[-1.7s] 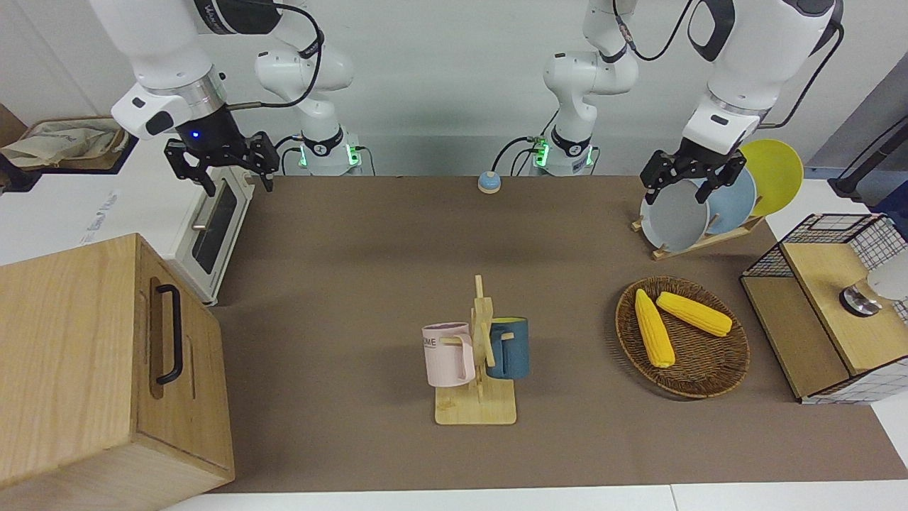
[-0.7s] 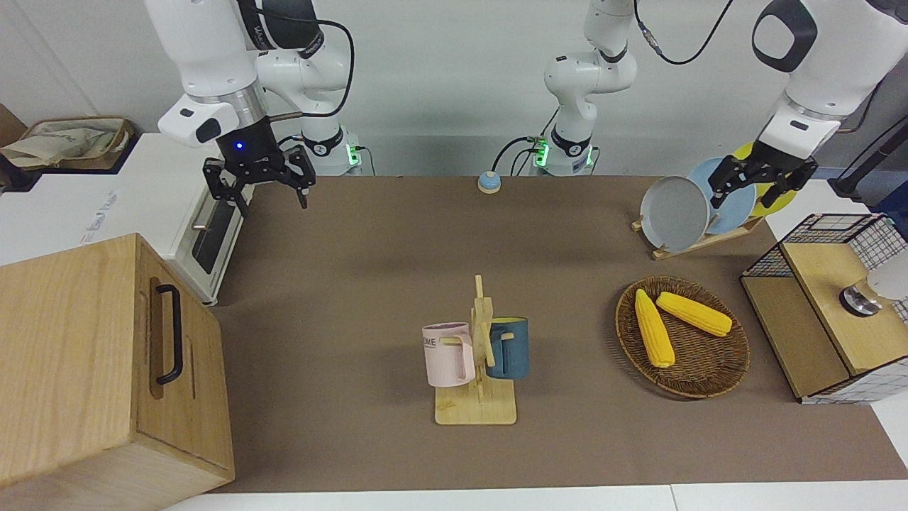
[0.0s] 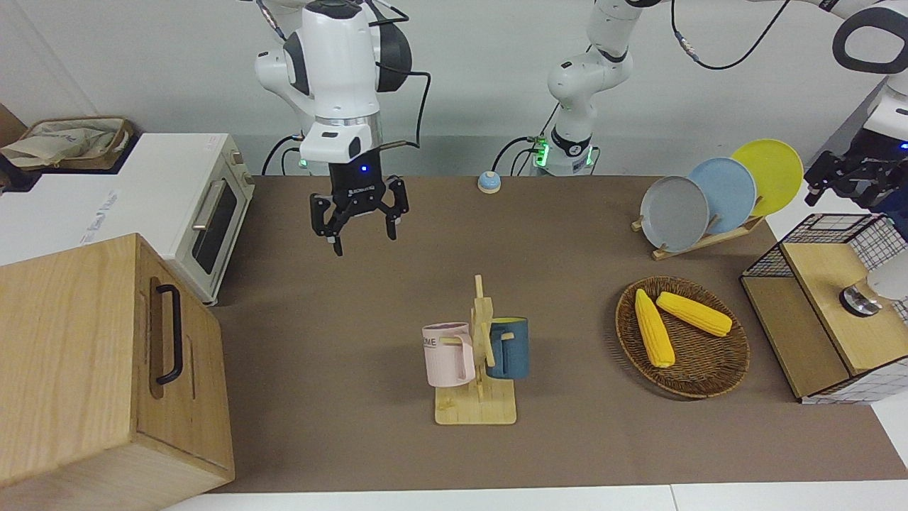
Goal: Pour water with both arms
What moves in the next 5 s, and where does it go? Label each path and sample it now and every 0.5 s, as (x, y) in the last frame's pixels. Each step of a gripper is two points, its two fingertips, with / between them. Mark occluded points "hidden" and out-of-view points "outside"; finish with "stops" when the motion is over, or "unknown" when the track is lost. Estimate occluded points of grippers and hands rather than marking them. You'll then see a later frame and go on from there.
left gripper: (339, 254)/(393, 238) (362, 279)/(411, 261) (383, 306)/(426, 284) (396, 324)/(436, 300) (401, 336)/(440, 311) (404, 346)/(441, 321) (409, 350)/(440, 328) (416, 349)/(436, 331) (420, 348)/(433, 335) stops
right gripper: (810, 203)/(860, 206) (848, 225)/(888, 233) (863, 261)/(899, 269) (870, 278)/(903, 288) (871, 281)/(904, 293) (871, 282)/(904, 294) stops

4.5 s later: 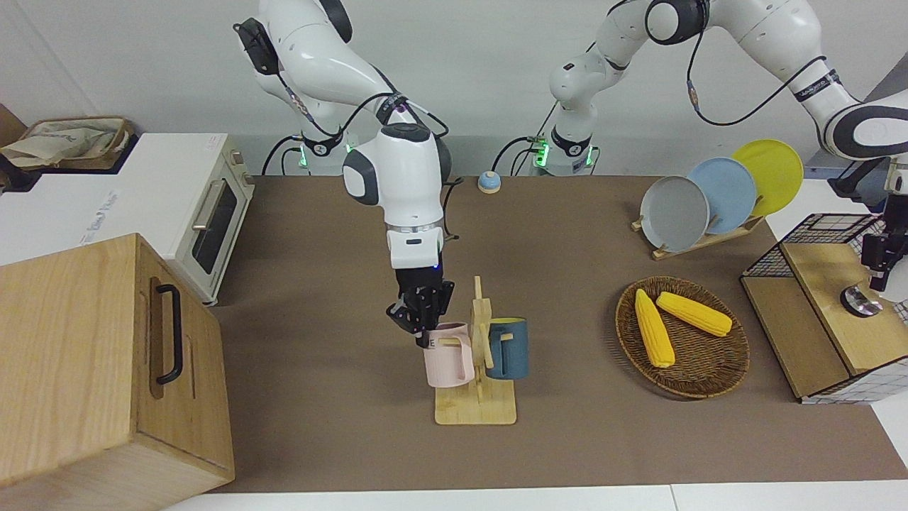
pink mug: (448, 355) (448, 353) (447, 349) (447, 349) (447, 349) (447, 349) (443, 349) (436, 349) (429, 348) (420, 346) (379, 345)
white bottle with metal top: (891, 281) (891, 281) (891, 281) (894, 280) (896, 280) (902, 273) (904, 271) (906, 264) (905, 254) (904, 243) (894, 227)
left gripper: (424, 346)/(430, 338) (424, 348)/(430, 338) (423, 348)/(428, 338) (423, 348)/(428, 338) (423, 348)/(428, 338) (423, 348)/(428, 338) (418, 348)/(423, 338) (412, 347)/(417, 337) (404, 345)/(410, 335) (395, 344)/(401, 334) (353, 342)/(359, 332)
right gripper: (877, 287)/(898, 292) (877, 287)/(898, 292) (877, 287)/(898, 292) (879, 285)/(901, 292) (882, 284)/(903, 291) (894, 276)/(906, 283) (898, 273)/(907, 280) (902, 261)/(907, 269) (903, 249)/(907, 258) (901, 240)/(907, 249) (882, 229)/(905, 236)

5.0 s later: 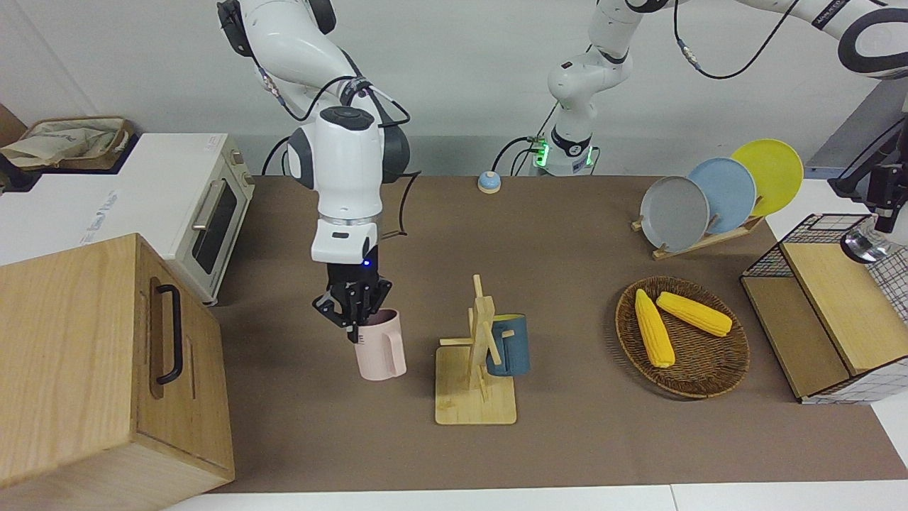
pink mug: (379, 345) (346, 317) (355, 282) (398, 257) (455, 244) (503, 240) (533, 245) (550, 249) (565, 255) (570, 263) (570, 264)
white bottle with metal top: (894, 227) (866, 202) (811, 190) (771, 184) (733, 186) (691, 192) (674, 195) (664, 199) (643, 208) stops
left gripper: (353, 342)/(359, 332) (320, 315)/(327, 307) (330, 277)/(339, 270) (376, 248)/(386, 244) (438, 232)/(447, 229) (489, 226)/(497, 223) (519, 232)/(528, 229) (539, 237)/(547, 234) (555, 243)/(564, 241) (557, 248)/(567, 245) (545, 241)/(576, 251)
right gripper: (882, 229)/(905, 236) (837, 213)/(872, 216) (782, 203)/(817, 204) (742, 196)/(778, 199) (705, 197)/(741, 199) (666, 201)/(703, 202) (648, 203)/(686, 205) (639, 207)/(675, 209) (621, 213)/(656, 215) stops

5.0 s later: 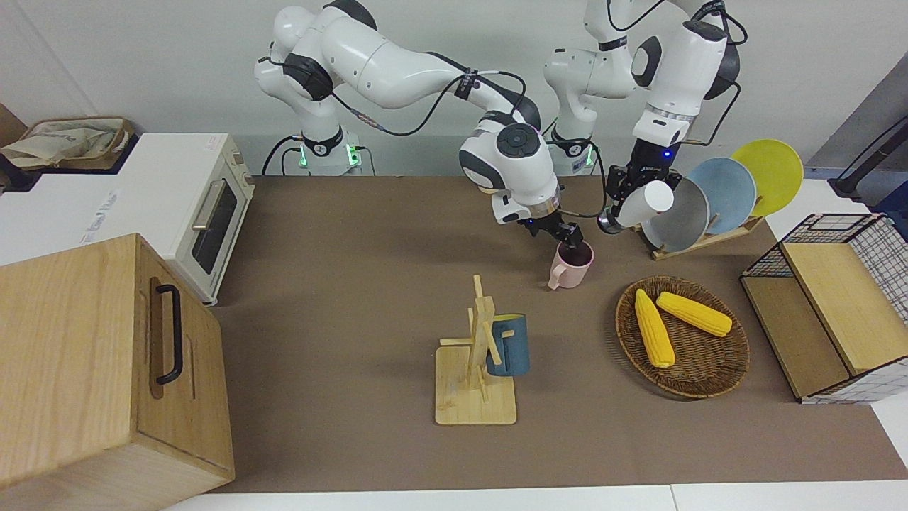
white bottle with metal top: (638, 204) (638, 204) (636, 205) (614, 206) (604, 199) (594, 192) (586, 193) (578, 208) (579, 213) stops
left gripper: (545, 241)/(576, 251) (508, 232)/(547, 242) (444, 232)/(492, 234) (362, 238)/(412, 232) (288, 233)/(340, 230) (237, 205)/(291, 207) (216, 197)/(271, 200) stops
right gripper: (616, 210)/(651, 213) (616, 210)/(651, 213) (613, 210)/(649, 213) (594, 209)/(630, 212) (586, 200)/(620, 203) (577, 193)/(611, 196) (569, 194)/(603, 197) (560, 210)/(596, 211) (560, 212)/(596, 214) stops

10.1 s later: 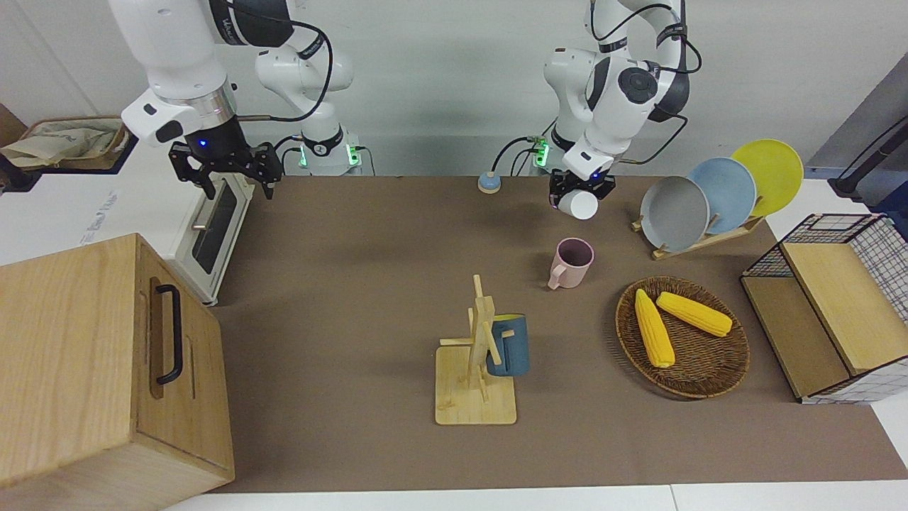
white bottle with metal top: (577, 203) (581, 197) (606, 197) (665, 193) (723, 188) (782, 187) (843, 201) (900, 216) (902, 244) (901, 259) (901, 264)
right gripper: (556, 203)/(593, 207) (559, 200)/(596, 202) (586, 203)/(620, 203) (643, 202)/(677, 200) (700, 201)/(733, 198) (760, 202)/(791, 198) (828, 211)/(851, 211) (891, 221)/(907, 224) (898, 240)/(907, 246) (893, 256)/(907, 263) (890, 264)/(907, 271)

